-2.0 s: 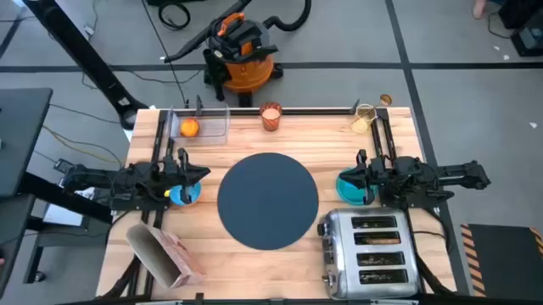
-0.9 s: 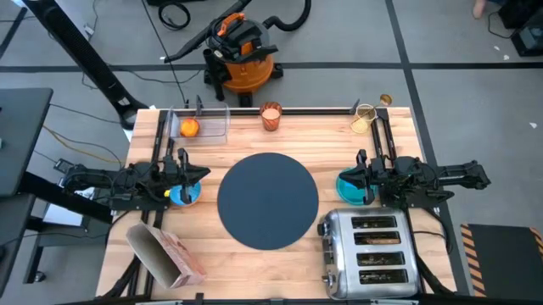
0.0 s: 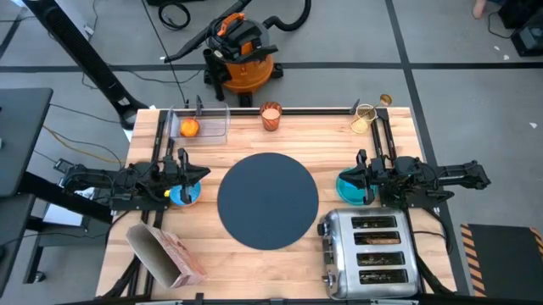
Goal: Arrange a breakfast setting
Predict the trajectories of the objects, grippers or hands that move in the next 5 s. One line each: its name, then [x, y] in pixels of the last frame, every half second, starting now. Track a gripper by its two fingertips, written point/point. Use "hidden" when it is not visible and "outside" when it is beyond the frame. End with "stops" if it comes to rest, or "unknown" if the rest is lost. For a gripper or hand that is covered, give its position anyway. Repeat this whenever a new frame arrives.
teal translucent bowl: [356, 186] [356, 186] [356, 186] [356, 186] [356, 186] [356, 186] [356, 186] [356, 186] [357, 186] [356, 184] [320, 164]
robot's left gripper: [210, 169]/[211, 171] [210, 169]/[210, 171] [207, 162]/[207, 163] [218, 156]/[218, 157] [240, 136]/[240, 136] [238, 124]/[239, 125] [233, 126]/[236, 131] [239, 141]/[240, 147] [239, 141]/[240, 147] [239, 140]/[240, 147] [227, 135]/[228, 142]
robot's right gripper: [338, 176]/[338, 174] [338, 176]/[338, 174] [338, 176]/[338, 174] [346, 150]/[346, 148] [346, 143]/[346, 143] [334, 151]/[337, 151] [332, 174]/[339, 174] [334, 184]/[341, 184] [338, 187]/[343, 186] [338, 183]/[338, 183] [303, 166]/[303, 165]

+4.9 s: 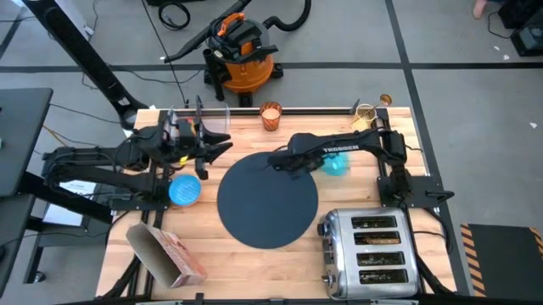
teal translucent bowl: [331, 158] [278, 190] [245, 214] [243, 220] [245, 222] stops
small round blue container: [185, 191] [185, 191] [185, 191] [185, 191] [185, 191] [185, 191] [185, 191] [185, 191] [185, 191] [184, 190] [196, 184]
robot's left gripper: [231, 136]/[232, 144] [219, 134]/[220, 143] [220, 137]/[221, 144] [221, 141]/[221, 148] [221, 144]/[221, 152] [222, 152]/[222, 159] [211, 180]/[214, 183] [193, 192]/[198, 194] [193, 188]/[204, 189] [198, 189]/[205, 190] [202, 195]/[204, 195]
robot's right gripper: [315, 164]/[315, 164] [267, 210]/[266, 210] [266, 223]/[266, 223] [264, 229]/[264, 228] [266, 233]/[264, 232] [263, 228]/[259, 224] [265, 176]/[267, 169] [285, 163]/[287, 156] [299, 167]/[301, 160] [302, 166]/[303, 159] [312, 146]/[315, 140]

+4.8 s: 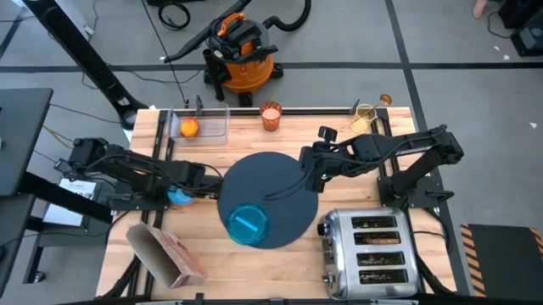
small round blue container: [182, 190] [218, 176] [240, 173] [253, 178] [266, 183] [269, 184] stops
robot's left gripper: [200, 192]/[201, 192] [212, 186]/[213, 187] [258, 197]/[258, 198] [262, 198]/[262, 199] [263, 197]/[262, 198] [263, 197]/[262, 199] [261, 198]/[260, 200] [258, 193]/[256, 198] [229, 182]/[230, 188] [237, 177]/[238, 183] [241, 177]/[241, 183]
robot's right gripper: [304, 159]/[306, 153] [323, 136]/[326, 130] [322, 156]/[323, 149] [322, 166]/[323, 159] [320, 166]/[322, 159] [319, 166]/[320, 159] [318, 167]/[320, 160] [318, 169]/[320, 163] [297, 179]/[298, 168] [295, 182]/[294, 172] [303, 189]/[302, 180]

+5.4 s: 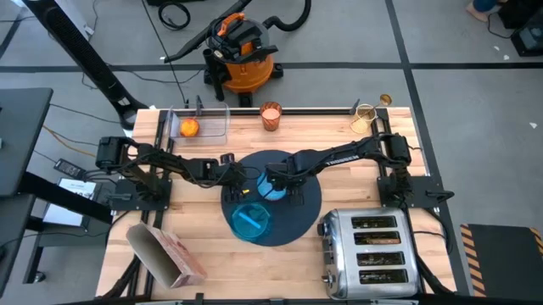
robot's left gripper: [239, 177]/[240, 182] [239, 177]/[239, 182] [239, 177]/[239, 182] [239, 176]/[240, 181] [239, 176]/[240, 181] [239, 176]/[240, 181] [239, 173]/[240, 179] [249, 169]/[250, 175] [228, 183]/[221, 198] [186, 222]/[163, 241] [166, 215]/[150, 236]
robot's right gripper: [290, 191]/[289, 181] [296, 189]/[294, 179] [274, 187]/[273, 177] [274, 199]/[271, 190] [278, 202]/[275, 192] [276, 194]/[274, 184] [280, 168]/[281, 157] [283, 158]/[287, 146] [275, 167]/[278, 153] [272, 180]/[279, 161] [276, 186]/[283, 167]

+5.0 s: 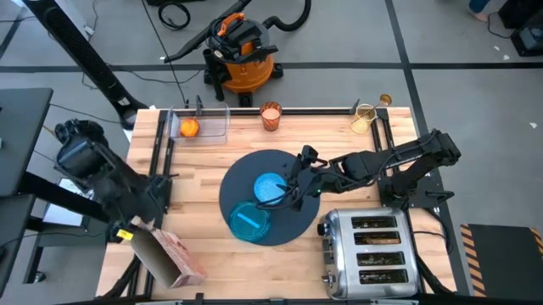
pink cereal box: [167, 256] [167, 256] [170, 254] [174, 244] [181, 228] [187, 214] [190, 208] [192, 205] [192, 204] [199, 199] [235, 157]
robot's left gripper: [166, 215]/[150, 236] [166, 229]/[155, 242] [165, 241]/[165, 242] [162, 232]/[162, 232] [164, 217]/[164, 217] [168, 207]/[168, 207] [174, 200]/[174, 200] [175, 197]/[175, 197] [173, 189]/[172, 196] [150, 152]/[142, 163] [156, 136]/[149, 153]
robot's right gripper: [276, 186]/[283, 167] [280, 198]/[284, 179] [279, 196]/[283, 178] [263, 203]/[266, 182] [235, 228]/[237, 204] [229, 229]/[230, 207] [227, 221]/[228, 200] [225, 215]/[225, 202] [225, 214]/[226, 202] [240, 210]/[240, 197] [272, 184]/[272, 170]

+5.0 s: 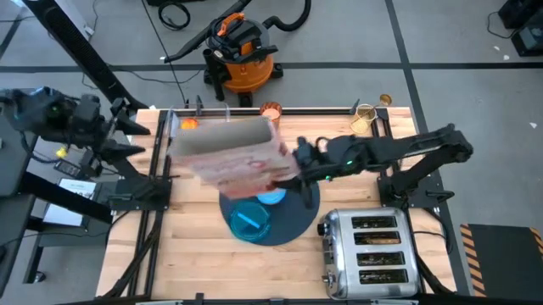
pink cereal box: [235, 157] [234, 154] [234, 152] [233, 150] [225, 141] [201, 119] [193, 104] [214, 104] [232, 105] stops
robot's left gripper: [156, 136]/[149, 153] [188, 154]/[188, 176] [223, 167]/[225, 189] [236, 168]/[238, 189] [236, 169]/[237, 184] [225, 146]/[228, 161] [230, 137]/[232, 152] [252, 140]/[255, 155] stops
robot's right gripper: [272, 184]/[272, 170] [275, 169]/[274, 154] [264, 179]/[262, 164] [263, 180]/[261, 166] [263, 179]/[261, 160] [295, 155]/[291, 127] [283, 151]/[277, 130] [272, 143]/[267, 120] [271, 137]/[268, 119] [278, 136]/[274, 114] [283, 128]/[279, 111]

